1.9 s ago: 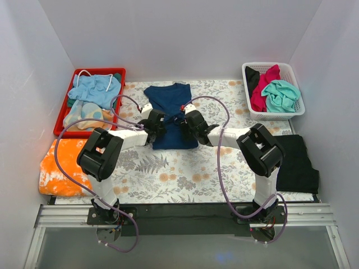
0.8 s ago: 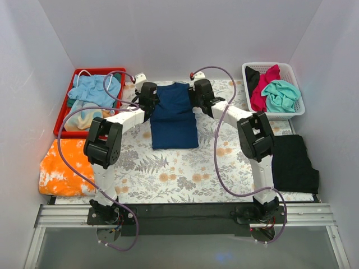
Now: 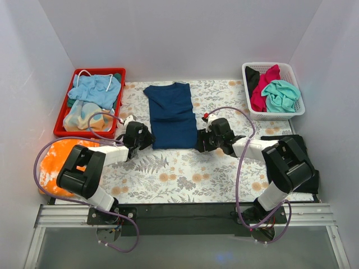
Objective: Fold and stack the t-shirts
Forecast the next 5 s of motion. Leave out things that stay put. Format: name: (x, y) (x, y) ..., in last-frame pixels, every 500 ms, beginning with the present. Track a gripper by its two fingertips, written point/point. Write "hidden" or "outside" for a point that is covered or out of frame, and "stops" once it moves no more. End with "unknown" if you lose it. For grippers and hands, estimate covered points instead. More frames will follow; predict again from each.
navy blue t-shirt: (172, 116) (172, 116) (172, 116) (171, 118) (171, 126) (172, 135) (172, 140) (172, 132) (171, 128) (170, 123) (169, 120)
robot's left gripper: (149, 142)/(155, 138) (148, 143)/(154, 140) (149, 144)/(155, 140) (156, 148)/(158, 147) (153, 159)/(154, 159) (148, 162)/(149, 161) (144, 164)/(144, 164) (144, 137)/(145, 136) (148, 117)/(149, 116) (153, 104)/(155, 103) (148, 95)/(158, 91)
robot's right gripper: (195, 147)/(203, 144) (192, 145)/(199, 143) (191, 144)/(199, 142) (194, 145)/(194, 145) (197, 155)/(197, 155) (196, 169)/(196, 169) (196, 170)/(196, 170) (196, 143)/(196, 143) (196, 121)/(196, 121) (189, 110)/(190, 109) (185, 103)/(194, 100)

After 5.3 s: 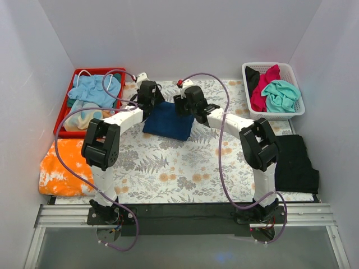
navy blue t-shirt: (169, 120) (170, 120) (171, 119) (171, 118) (170, 117) (178, 124) (207, 144) (235, 151) (260, 153) (281, 154) (283, 155)
robot's left gripper: (154, 99)/(161, 96) (157, 102)/(163, 99) (154, 98)/(160, 95) (141, 100)/(149, 97) (135, 106)/(142, 101) (133, 107)/(140, 102) (133, 107)/(140, 102) (135, 106)/(143, 102) (139, 103)/(146, 99) stops
robot's right gripper: (176, 110)/(184, 107) (183, 110)/(190, 108) (191, 106)/(199, 104) (190, 120)/(202, 118) (182, 120)/(191, 120) (190, 124)/(190, 124) (227, 149)/(227, 149) (262, 149)/(262, 149) (291, 143)/(291, 143) (308, 152)/(308, 152) (310, 144)/(323, 148)

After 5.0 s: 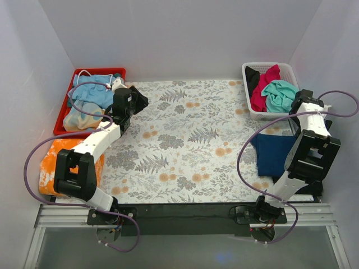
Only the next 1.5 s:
robot's left gripper: (139, 103)/(146, 99) (139, 106)/(147, 101) (140, 111)/(152, 104) (144, 126)/(157, 121)
robot's right gripper: (309, 145)/(322, 149) (285, 123)/(300, 127) (226, 127)/(244, 126) (198, 135)/(214, 129)

